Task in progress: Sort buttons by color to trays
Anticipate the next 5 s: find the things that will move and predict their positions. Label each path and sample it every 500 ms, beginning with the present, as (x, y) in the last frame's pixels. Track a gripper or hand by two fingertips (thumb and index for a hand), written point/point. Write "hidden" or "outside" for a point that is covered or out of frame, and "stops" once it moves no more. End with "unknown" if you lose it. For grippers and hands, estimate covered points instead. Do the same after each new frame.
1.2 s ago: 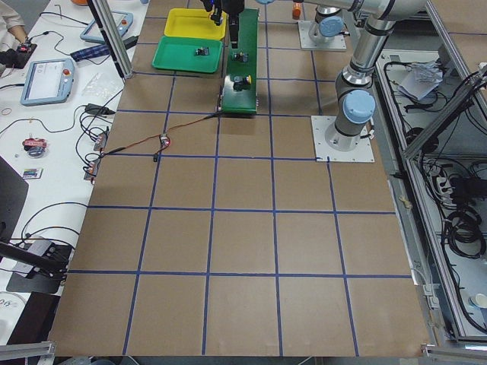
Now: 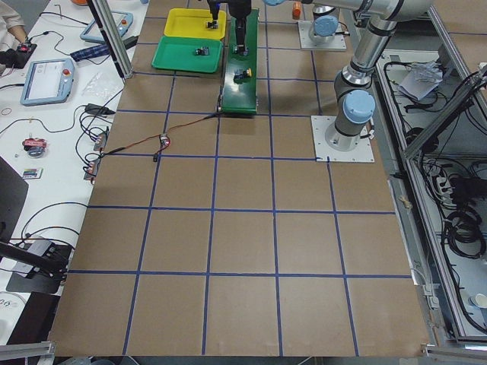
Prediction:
green push button: (240, 51) (241, 48) (241, 46) (241, 43) (241, 41) (238, 38) (226, 31) (214, 27) (202, 36) (202, 40) (202, 44)
yellow push button: (243, 74) (243, 71) (243, 68) (243, 65) (243, 62) (243, 59) (243, 57) (243, 55) (243, 53) (244, 50) (244, 47)
robot's left gripper: (242, 52)/(243, 37) (233, 62)/(234, 46) (228, 64)/(229, 48) stops
robot's right gripper: (213, 24)/(211, 14) (221, 14)/(218, 6) (237, 20)/(235, 11) (241, 32)/(240, 24) (242, 41)/(243, 32) (245, 44)/(245, 37) (237, 35)/(237, 31) (217, 31)/(217, 27) (205, 41)/(205, 38) (205, 40)/(206, 33) (223, 32)/(224, 22)

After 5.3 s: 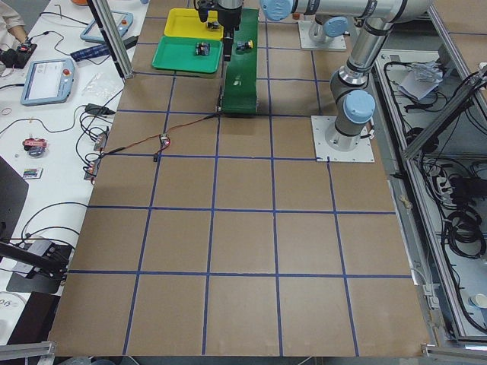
yellow push button: (244, 46) (244, 43) (243, 41) (231, 32) (219, 23) (210, 23) (206, 28) stops
human hand: (23, 43)/(27, 42) (23, 43)/(27, 42) (23, 43)/(27, 42) (23, 43)/(27, 42) (23, 43)/(27, 42) (23, 43)/(27, 42) (18, 33)/(24, 32) (13, 24)/(19, 23) (14, 32)/(20, 31) (15, 40)/(22, 40) (19, 43)/(24, 43)
robot's right gripper: (236, 31)/(237, 21) (243, 39)/(243, 29) (242, 44)/(242, 35) (241, 43)/(241, 38) (224, 30)/(224, 25) (205, 27)/(205, 22) (203, 28)/(203, 21) (211, 13)/(212, 2) outside outside outside

